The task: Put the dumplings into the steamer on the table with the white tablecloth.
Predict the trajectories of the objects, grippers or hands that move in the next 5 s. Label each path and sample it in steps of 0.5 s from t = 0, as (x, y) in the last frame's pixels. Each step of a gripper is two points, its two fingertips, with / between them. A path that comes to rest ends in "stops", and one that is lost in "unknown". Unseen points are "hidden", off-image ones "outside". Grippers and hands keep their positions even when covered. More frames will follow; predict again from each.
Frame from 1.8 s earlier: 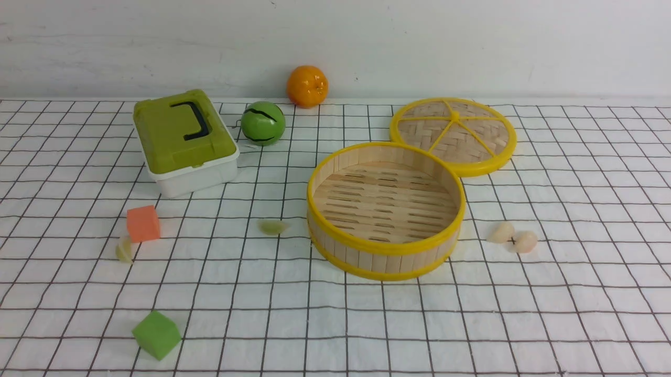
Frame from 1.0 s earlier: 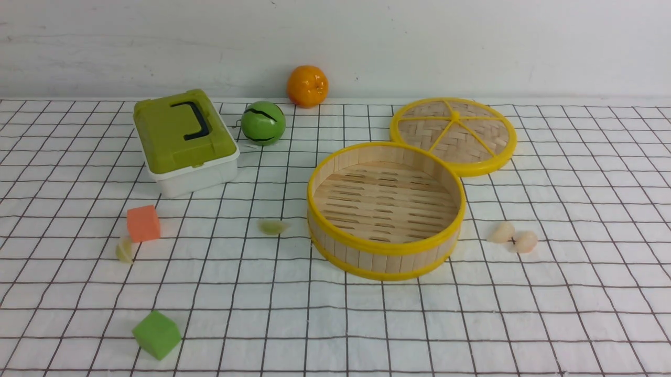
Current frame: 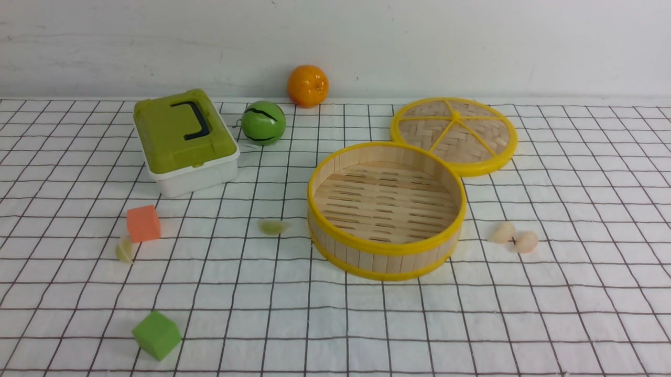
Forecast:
pale green dumpling: (125, 250) (125, 250) (125, 250) (125, 250) (128, 251) (159, 205) (247, 196) (348, 199) (356, 196) stops
robot's left gripper: outside outside (80, 186)/(83, 185) (104, 206)/(122, 201) (122, 250)/(148, 245) (129, 211)/(143, 208) (341, 167)/(354, 167) (352, 191)/(369, 192) (272, 106)/(306, 111) (229, 222)/(258, 219) (254, 233)/(279, 220)
robot's right gripper: outside outside outside (605, 366)/(607, 365) (593, 361)/(595, 360) (591, 354)/(593, 353) (589, 353)/(592, 351) (588, 353)/(591, 351) (584, 354)/(589, 352) stops

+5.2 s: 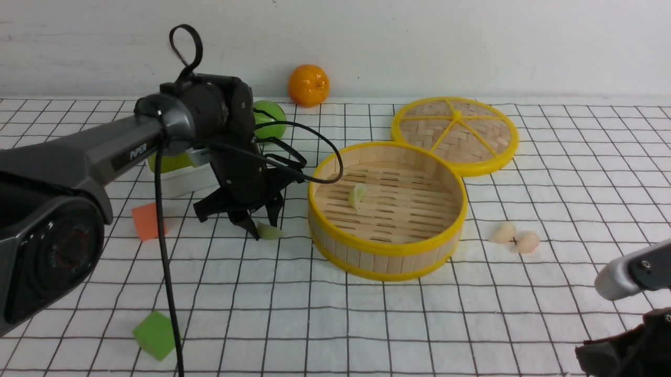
pale green dumpling: (269, 230) (294, 220) (364, 195) (374, 199) stops
pinkish white dumpling: (526, 242) (526, 242) (526, 242) (526, 242) (526, 242) (526, 242) (525, 242) (526, 240) (530, 227) (456, 218) (410, 211)
robot's left gripper: (259, 228)/(277, 221) (267, 184)/(277, 182) (385, 164)/(395, 166) (381, 185)/(392, 189) (369, 101)/(393, 107) outside (44, 229)/(44, 229) (80, 342)/(80, 342) (94, 325)/(94, 325) (98, 324)/(98, 324) (104, 323)/(104, 323)
robot's right gripper: (582, 358)/(590, 354) (581, 358)/(590, 354) (581, 360)/(591, 356) (579, 357)/(589, 353) (576, 353)/(587, 348) (530, 223)/(559, 223) (516, 235)/(540, 238) (515, 234)/(528, 236) (543, 199)/(557, 199) (414, 175)/(426, 174) (403, 193)/(414, 193)

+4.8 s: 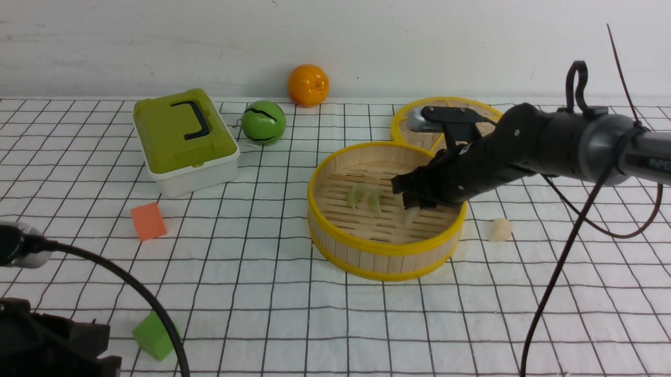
pinkish white dumpling: (501, 229) (500, 230) (499, 231) (498, 232) (491, 158) (452, 174) (414, 190) (391, 200) stops
robot's left gripper: (102, 325)/(102, 325) (105, 324)/(105, 324) (105, 331)/(105, 331) (107, 327)/(107, 327) (108, 327)/(108, 327) (108, 327)/(108, 327) (108, 329)/(108, 329) (104, 337)/(106, 337) stops
robot's right gripper: (406, 201)/(417, 201) (399, 194)/(418, 194) (493, 191)/(523, 192) (491, 231)/(505, 231) (484, 153)/(498, 153) (399, 185)/(411, 186) (381, 183)/(400, 184) (431, 140)/(455, 139) outside outside outside

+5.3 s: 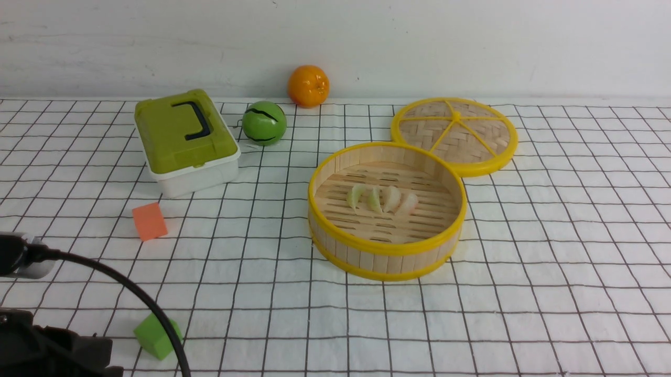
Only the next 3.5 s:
robot's left gripper: (102, 338)/(107, 338) (102, 338)/(107, 339) (101, 339)/(109, 339) (41, 349)/(48, 351) outside stops

